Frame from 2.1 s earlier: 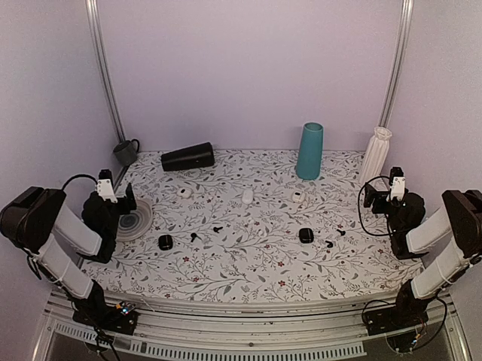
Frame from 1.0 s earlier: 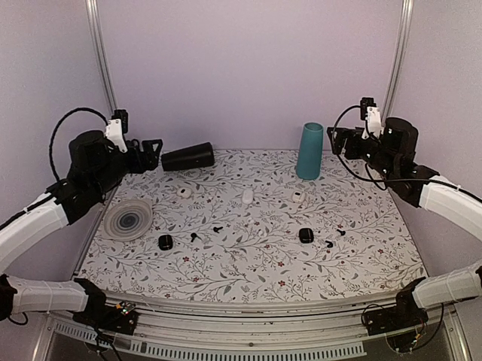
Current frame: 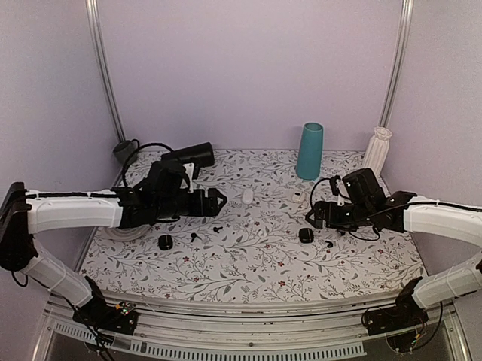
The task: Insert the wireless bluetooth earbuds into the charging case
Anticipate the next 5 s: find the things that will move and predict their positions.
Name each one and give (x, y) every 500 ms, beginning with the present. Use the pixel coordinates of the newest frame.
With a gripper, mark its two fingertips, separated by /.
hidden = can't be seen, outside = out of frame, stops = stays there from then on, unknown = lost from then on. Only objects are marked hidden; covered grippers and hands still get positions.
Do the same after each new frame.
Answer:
white earbud charging case: (298, 197) (298, 197) (298, 197) (298, 197) (298, 197) (298, 197) hidden hidden (259, 199) (257, 198) (255, 199)
robot's left gripper: (200, 200)/(226, 200) (225, 177)/(246, 174) (230, 180)/(249, 176) (228, 180)/(246, 175) (227, 181)/(244, 175) (228, 181)/(244, 173) (226, 184)/(241, 175) (231, 192)/(243, 181) (238, 196)/(246, 187) (244, 196)/(250, 188) (249, 201)/(254, 195)
robot's right gripper: (307, 217)/(332, 220) (302, 209)/(324, 215) (293, 192)/(309, 197) (294, 195)/(310, 199) (292, 194)/(307, 197) (288, 194)/(303, 196) (288, 196)/(300, 196) (280, 197)/(292, 195) (254, 198)/(264, 193) (250, 198)/(260, 192) (250, 201)/(259, 194)

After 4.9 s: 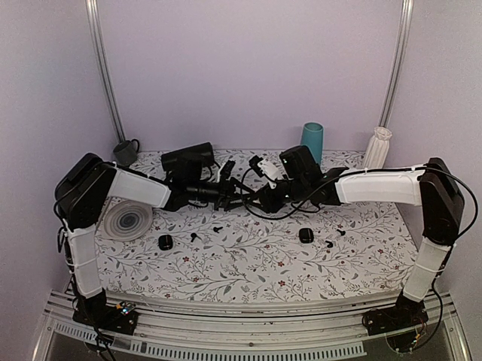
white earbud charging case: (255, 199) (255, 198) (251, 193) (249, 159) (249, 150) (248, 150) (248, 151) (245, 151) (243, 154) stops
robot's left gripper: (249, 201)/(254, 195) (252, 200)/(254, 196) (251, 193)/(253, 190) (246, 159)/(246, 157) (245, 150)/(244, 149) (246, 151)/(245, 151) (245, 152)/(244, 152) (244, 157)/(242, 157) (239, 159)/(239, 164) stops
robot's right gripper: (250, 201)/(259, 194) (248, 202)/(257, 194) (242, 201)/(260, 187) (247, 178)/(259, 176) (254, 155)/(259, 158) (255, 151)/(257, 154) (250, 158)/(251, 159) (248, 157)/(249, 158) (249, 160)/(250, 160) (245, 164)/(246, 163) (245, 161)/(246, 160)

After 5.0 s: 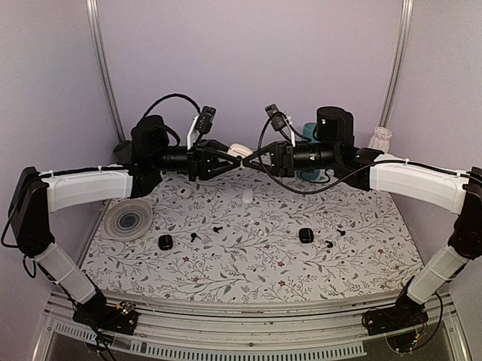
robot's right gripper: (245, 161)/(246, 160) (245, 159)/(246, 158) (246, 158)/(247, 157) (246, 158)/(247, 157) (246, 157)/(246, 156) (245, 157)/(246, 155) (245, 157)/(246, 156) (245, 158)/(246, 157) (245, 153)/(251, 149) (245, 156)/(252, 151) (249, 151)/(259, 146)

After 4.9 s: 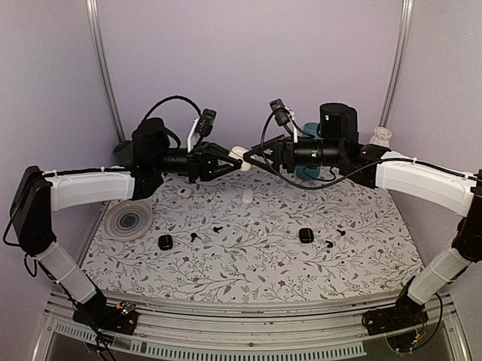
robot's left gripper: (242, 163)/(240, 166) (243, 164)/(241, 168) (243, 162)/(242, 166) (243, 163)/(242, 166) (243, 164)/(242, 167) (244, 164)/(243, 167) (245, 164)/(242, 171) (242, 169)/(240, 180) (243, 164)/(241, 175) (241, 169)/(240, 180) (239, 164)/(239, 174)
robot's right gripper: (246, 156)/(255, 150) (255, 145)/(266, 142) (267, 146)/(276, 145) (257, 155)/(262, 154) (253, 155)/(255, 155) (251, 157)/(252, 157) (251, 158)/(251, 158) (252, 147)/(253, 146) (251, 155)/(252, 153) (250, 154)/(252, 153) (249, 151)/(250, 150)

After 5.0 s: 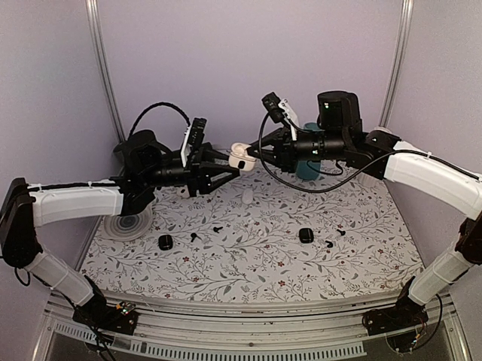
white earbud charging case: (242, 157) (241, 157) (242, 160) (242, 163) (241, 162) (237, 157) (234, 154) stops
robot's left gripper: (239, 164)/(239, 173) (239, 163)/(239, 170) (240, 166)/(240, 171) (240, 171)/(239, 176) (238, 168)/(238, 173) (234, 163)/(235, 169) (230, 159)/(231, 164) stops
robot's right gripper: (248, 151)/(250, 150) (247, 151)/(249, 149) (246, 153)/(249, 149) (243, 154)/(248, 147) (249, 151)/(259, 140) (282, 156)/(303, 153) (299, 185)/(320, 192) (298, 204)/(316, 215) (296, 207)/(312, 219) (301, 204)/(315, 218) (296, 199)/(310, 211)

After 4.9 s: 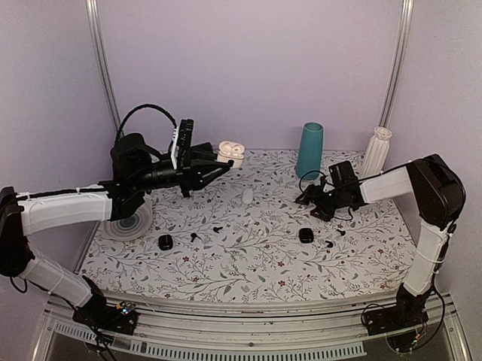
robot's right gripper: (297, 200)/(311, 212) (295, 200)/(310, 209) (302, 206)/(315, 212) (304, 204)/(314, 206) (304, 203)/(312, 204) (304, 207)/(313, 208) (303, 207)/(311, 208) (304, 209)/(312, 209) (303, 210)/(313, 210) (304, 212)/(315, 212) (309, 213)/(320, 213)

